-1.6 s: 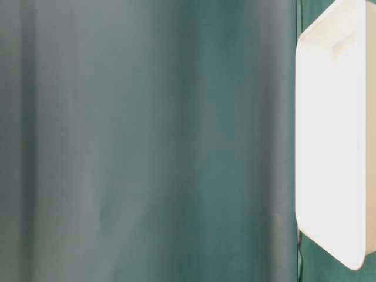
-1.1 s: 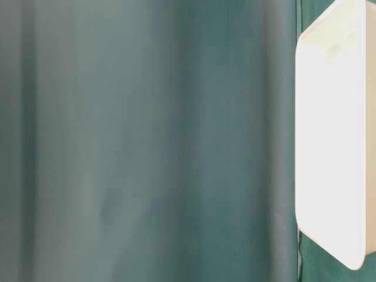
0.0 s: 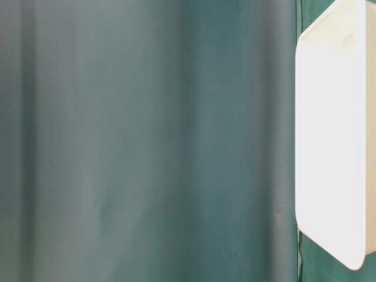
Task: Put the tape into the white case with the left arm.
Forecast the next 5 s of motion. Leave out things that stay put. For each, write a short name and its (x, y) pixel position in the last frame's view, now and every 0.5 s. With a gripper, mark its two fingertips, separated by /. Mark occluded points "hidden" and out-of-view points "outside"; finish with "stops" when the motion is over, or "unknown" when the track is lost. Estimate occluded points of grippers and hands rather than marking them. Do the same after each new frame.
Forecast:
robot's left gripper: outside outside outside outside outside (300, 273)/outside (370, 229)/outside outside outside outside outside

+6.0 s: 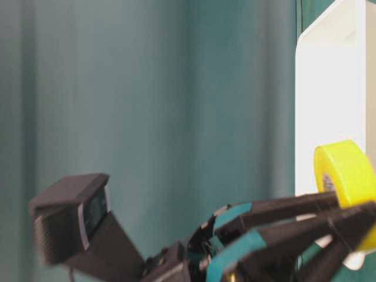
yellow tape roll: (350, 194) (318, 164) (302, 105) (304, 79) (323, 73) (359, 70) stops
robot's left gripper: (344, 195)/(357, 205) (315, 159)/(322, 159) (302, 97)/(310, 94) (308, 72)/(316, 69) (301, 68)/(333, 58) (298, 93)/(331, 88) (283, 153)/(317, 166) (283, 229)/(315, 260) (288, 254)/outside outside outside

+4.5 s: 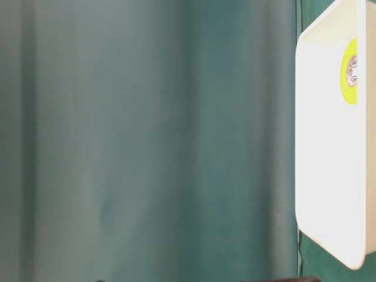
robot's left gripper: (312, 281)/outside outside outside outside outside outside outside outside outside outside (282, 213)/(289, 218)

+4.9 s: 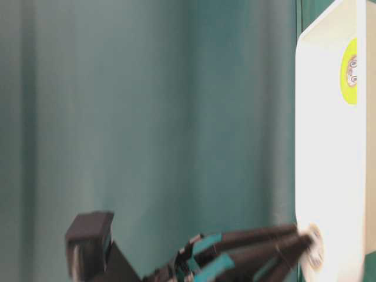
white tape roll: (330, 247) (315, 209) (325, 193) (335, 193) (348, 194) (356, 196) stops
robot's left gripper: (289, 228)/(297, 235) (276, 192)/(282, 193) (298, 186)/(304, 186) (308, 191)/(315, 191) (298, 193)/(322, 191) (265, 215)/(286, 222) (251, 254)/(271, 277) (268, 281)/outside outside outside outside

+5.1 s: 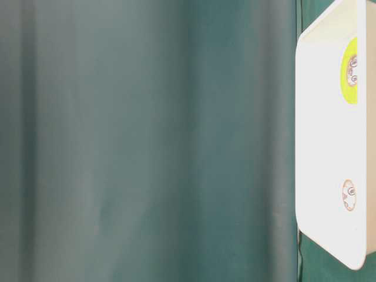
robot's left gripper: outside outside outside outside outside outside outside outside outside (371, 217)/outside (295, 162)/(305, 167)

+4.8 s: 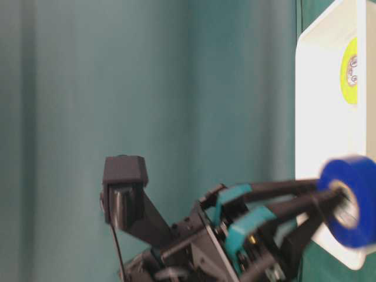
blue tape roll: (354, 202) (330, 156) (319, 133) (331, 129) (343, 132) stops
robot's left gripper: (318, 179)/(329, 187) (294, 146)/(303, 147) (294, 125)/(303, 126) (294, 127)/(305, 128) (289, 130)/(322, 132) (263, 163)/(294, 173) (264, 219)/(293, 243) (266, 280)/outside outside outside outside

